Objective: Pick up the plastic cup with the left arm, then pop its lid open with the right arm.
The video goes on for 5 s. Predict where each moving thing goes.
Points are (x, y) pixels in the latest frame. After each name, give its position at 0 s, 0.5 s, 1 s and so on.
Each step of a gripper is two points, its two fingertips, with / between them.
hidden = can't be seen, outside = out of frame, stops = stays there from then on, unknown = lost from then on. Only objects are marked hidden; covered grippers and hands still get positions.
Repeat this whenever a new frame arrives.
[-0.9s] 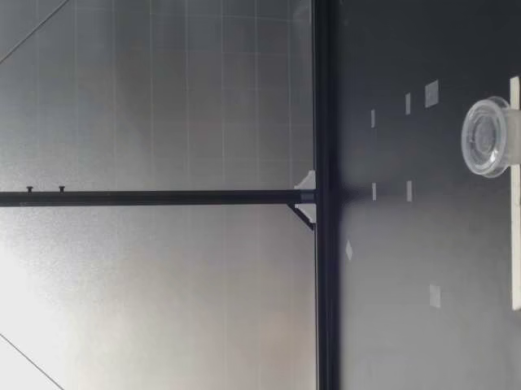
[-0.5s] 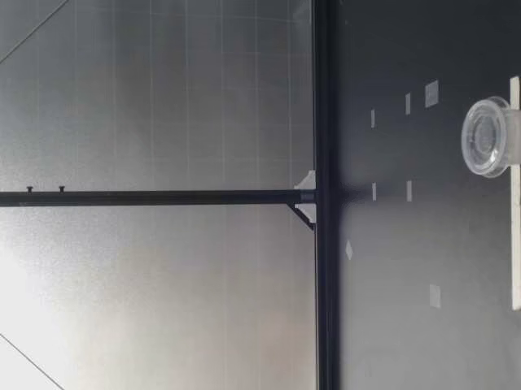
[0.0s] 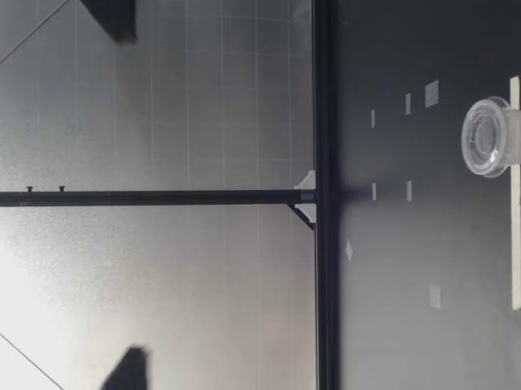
clear plastic cup with lid: (493, 136) (493, 136) (493, 136) (493, 136) (493, 136) (493, 136) (495, 136) (498, 135) (501, 133) (503, 135) (231, 199)
left gripper: (140, 349)/(135, 347) (289, 261)/(283, 258) (339, 247)/(332, 244) (394, 232)/(379, 228) (460, 212)/(429, 212) (508, 191)/(470, 194) (519, 175)/(490, 179) (519, 165)/(493, 170) (519, 155)/(496, 162) (519, 154)/(498, 161) (251, 204)/(254, 205)
right gripper: (129, 43)/(124, 41) (289, 95)/(284, 97) (350, 105)/(345, 107) (397, 111)/(392, 113) (430, 118)/(425, 120) (454, 122)/(449, 124) (467, 119)/(462, 122) (484, 113)/(478, 116) (501, 107)/(495, 111) (488, 97)/(482, 100) (265, 61)/(226, 56)

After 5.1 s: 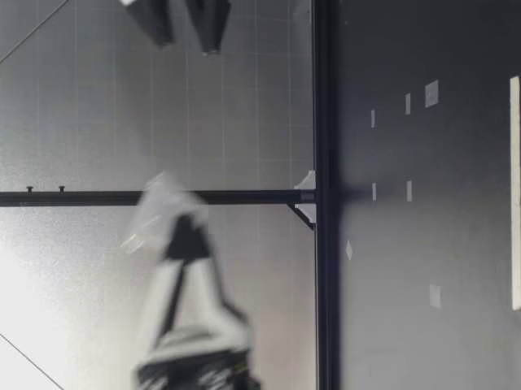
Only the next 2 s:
clear plastic cup with lid: (163, 214) (149, 223) (159, 217) (169, 212) (177, 208)
left gripper: (184, 215)/(193, 216) (167, 216)/(182, 219) (178, 208)/(193, 213) (190, 200)/(203, 207) (199, 194)/(211, 202)
right gripper: (212, 53)/(164, 46) (221, 148)/(142, 133) (180, 139)/(109, 119) (140, 130)/(75, 105) (108, 124)/(49, 94)

